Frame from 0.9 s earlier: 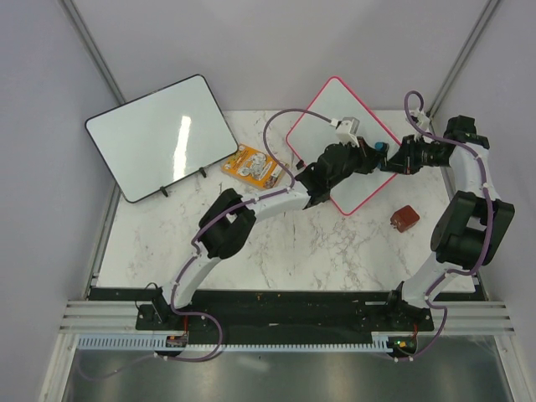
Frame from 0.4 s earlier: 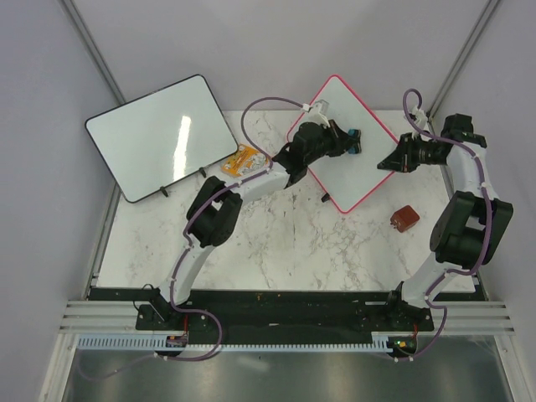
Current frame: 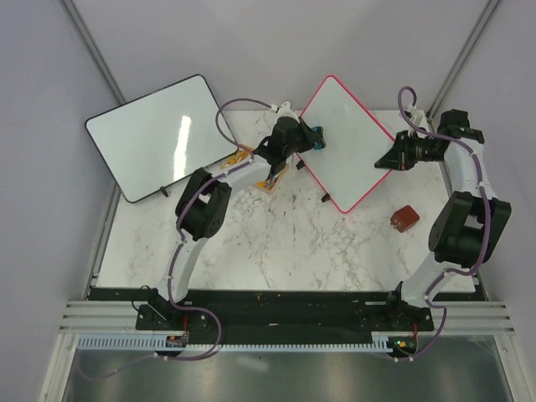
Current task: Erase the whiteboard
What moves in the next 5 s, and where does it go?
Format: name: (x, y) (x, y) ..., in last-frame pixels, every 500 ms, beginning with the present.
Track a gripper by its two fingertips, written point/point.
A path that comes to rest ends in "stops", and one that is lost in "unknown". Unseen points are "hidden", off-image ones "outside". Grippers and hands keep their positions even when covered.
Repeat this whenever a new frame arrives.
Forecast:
red-framed whiteboard: (343, 144) (333, 143) (333, 145) (330, 148) (330, 151) (332, 153) (336, 157) (337, 163) stops
blue bone-shaped eraser: (318, 138) (286, 156) (276, 154) (270, 162) (266, 166) (263, 169) (261, 171) (252, 186) (242, 214) (242, 220) (242, 220)
robot's left gripper: (319, 136)/(320, 136) (287, 158)/(287, 158) (278, 151)/(278, 151) (274, 158)/(274, 158) (268, 160)/(269, 160) (266, 165)/(266, 165) (264, 166)/(264, 166) (256, 179)/(256, 179) (235, 212)/(244, 211) (235, 211)/(262, 209) (288, 207)/(288, 207)
robot's right gripper: (376, 165)/(377, 164) (370, 167)/(372, 166) (365, 177)/(369, 174) (372, 184)/(372, 184) (371, 186)/(371, 186) (372, 188)/(373, 188) (375, 195)/(376, 194) (373, 203)/(376, 201) (385, 206)/(391, 203) (394, 209)/(403, 204) (426, 207)/(438, 204)

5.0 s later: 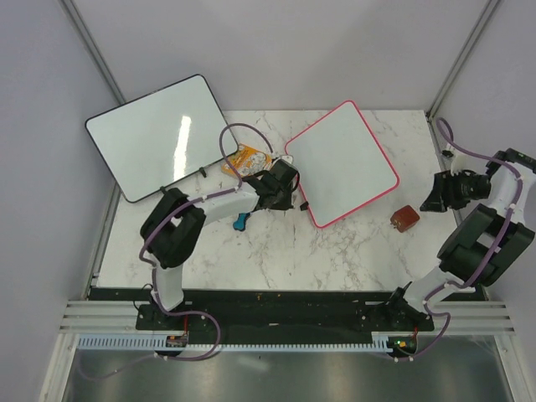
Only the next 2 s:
robot's left gripper: (287, 204)/(287, 204) (301, 203)/(301, 203) (318, 207)/(318, 207) (289, 203)/(301, 203) (250, 184)/(275, 185)
robot's right gripper: (421, 207)/(433, 204) (441, 209)/(454, 207) (442, 208)/(455, 206) (439, 206)/(456, 203) (421, 167)/(441, 166)

